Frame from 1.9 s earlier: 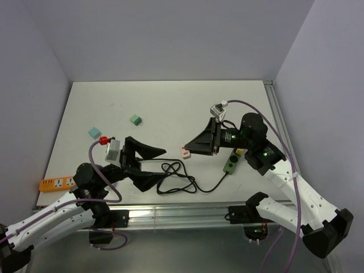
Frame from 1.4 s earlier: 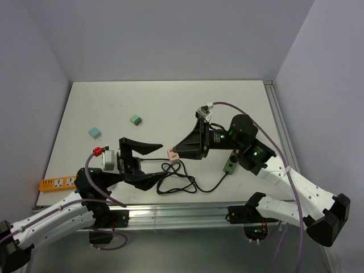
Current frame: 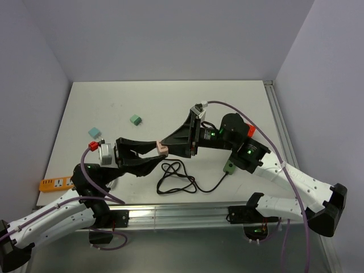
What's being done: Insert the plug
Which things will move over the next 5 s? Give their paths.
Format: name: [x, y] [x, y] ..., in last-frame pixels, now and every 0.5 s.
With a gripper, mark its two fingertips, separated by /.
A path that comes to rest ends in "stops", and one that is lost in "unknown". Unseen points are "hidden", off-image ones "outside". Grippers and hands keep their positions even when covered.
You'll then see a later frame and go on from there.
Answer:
pink plug adapter: [162, 148] [165, 153] [167, 157] [165, 155] [187, 158] [229, 167] [238, 162] [237, 159] stops
robot's left gripper: [162, 143]/[165, 154] [163, 149]/[166, 160] [166, 153]/[169, 163] [165, 153]/[169, 163] [145, 138]/[158, 153] [143, 139]/[160, 146] [147, 141]/[162, 150] stops
robot's right gripper: [161, 142]/[163, 150] [169, 147]/[179, 149] [162, 156]/[172, 155] [165, 159]/[169, 159] [187, 157]/[193, 158] [229, 166]/[234, 169] [236, 160]/[241, 163] [236, 156]/[241, 159] stops

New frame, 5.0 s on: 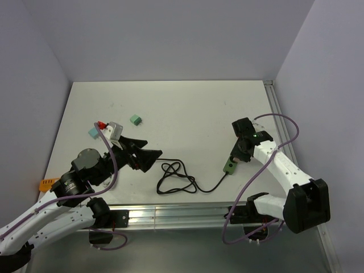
robot's left gripper: [147, 141]/[162, 150] [147, 142]/[162, 151] [147, 141]/[161, 151] [146, 143]/[160, 152] [144, 144]/[159, 151] [145, 144]/[159, 149] [145, 143]/[160, 148] [144, 143]/[159, 149] [143, 143]/[158, 149] [140, 142]/[154, 148] [139, 142]/[153, 148]
robot's right gripper: [236, 156]/[241, 159] [235, 156]/[240, 158] [234, 159]/[239, 162] [233, 158]/[239, 160] [227, 138]/[245, 148] [233, 145]/[247, 151] [236, 143]/[246, 148] [238, 146]/[243, 149] [239, 148]/[244, 151] stops

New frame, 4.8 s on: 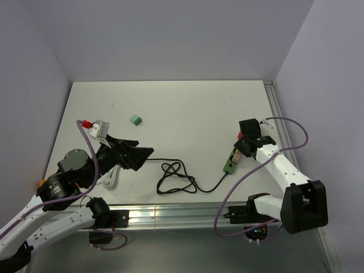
light blue plug adapter: hidden hidden hidden hidden hidden hidden [94, 133] [94, 133] [95, 133] [104, 125] [133, 137]
robot's left gripper: [138, 141]/[153, 148] [139, 142]/[153, 148] [138, 142]/[152, 148] [139, 141]/[154, 146] [142, 133]/[162, 131] [123, 121]/[140, 111] [89, 136]/[102, 123] [85, 138]/[96, 126] [90, 139]/[98, 130] [95, 132]/[101, 126] [134, 136]/[139, 129]
robot's right gripper: [239, 149]/[243, 153] [240, 149]/[244, 152] [240, 151]/[245, 155] [233, 151]/[247, 161] [219, 136]/[239, 142] [209, 148]/[227, 151] [203, 151]/[221, 152] [201, 153]/[219, 154] [201, 153]/[218, 153] [199, 155]/[215, 155] [175, 151]/[186, 144]

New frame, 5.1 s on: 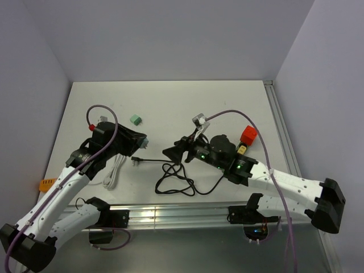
light blue plug adapter: [143, 143] [148, 144] hidden [169, 152] [177, 155] [178, 161] [178, 168] [176, 169] [172, 169] stops
robot's left gripper: [141, 143]/[144, 135] [148, 146]/[150, 137] [149, 147]/[155, 134] [157, 148]/[167, 142] [165, 155]/[173, 149] [167, 168]/[172, 159] [166, 174]/[174, 164] [167, 172]/[173, 162] [168, 171]/[173, 163] [167, 171]/[171, 164] [166, 172]/[170, 166]
robot's right gripper: [163, 151]/[174, 143] [145, 149]/[159, 143] [147, 143]/[152, 141] [168, 153]/[172, 149] [176, 157]/[178, 151] [176, 166]/[178, 159] [177, 171]/[178, 164] [176, 172]/[176, 165] [172, 171]/[172, 164] [170, 171]/[170, 163] [167, 176]/[169, 157]

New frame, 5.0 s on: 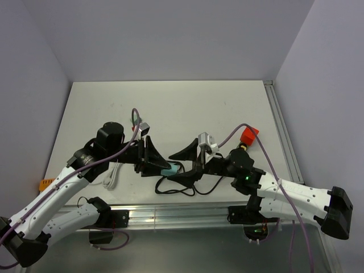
light blue plug adapter: [169, 170] [139, 154] hidden hidden [74, 168] hidden hidden hidden hidden hidden hidden
orange power strip: [60, 184] [60, 184] [60, 184] [60, 184] [60, 184] [60, 184] [60, 184] [60, 184] [60, 184] [62, 183] [67, 183]
bundled white cord: [114, 171] [114, 171] [114, 171] [114, 171] [114, 171] [114, 171] [114, 171] [114, 171] [114, 171] [116, 169] [119, 162]
robot's left gripper: [166, 172]/[170, 167] [132, 156]/[141, 153] [90, 130]/[101, 129] [66, 153]/[77, 153] [67, 170]/[78, 169] [67, 143]/[78, 141] [73, 138]/[81, 131] [69, 138]/[75, 129] [68, 140]/[73, 130] [68, 139]/[73, 129] [72, 137]/[78, 128]
robot's right gripper: [167, 176]/[169, 157] [177, 166]/[188, 151] [181, 168]/[193, 155] [183, 171]/[194, 158] [183, 173]/[194, 160] [177, 175]/[190, 163] [148, 159]/[162, 148] [111, 154]/[126, 151] [113, 151]/[126, 149] [115, 159]/[124, 157] [120, 152]/[120, 152]

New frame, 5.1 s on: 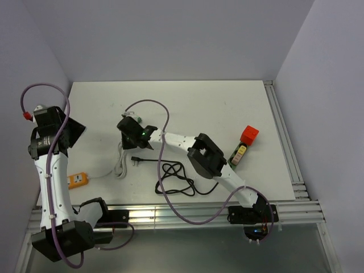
light blue plug adapter: hidden [105, 134] [100, 148] [102, 151] [104, 155] [102, 159] stops
orange power strip: [69, 183] [93, 168] stops
bundled white cord: [121, 160] [139, 140] stops
robot's left gripper: [77, 136]/[83, 127] [101, 138]/[107, 131] [92, 153]/[99, 145] [99, 154]/[107, 148] [99, 156]/[108, 152] [95, 161]/[104, 156] [97, 163]/[106, 158] [94, 164]/[102, 158] [96, 163]/[104, 157] stops
robot's right gripper: [125, 146]/[125, 146] [146, 128]/[149, 129] [152, 125]/[167, 127] [174, 147]/[187, 147] [175, 143]/[187, 142] [176, 143]/[188, 142] [177, 142]/[189, 141] stops

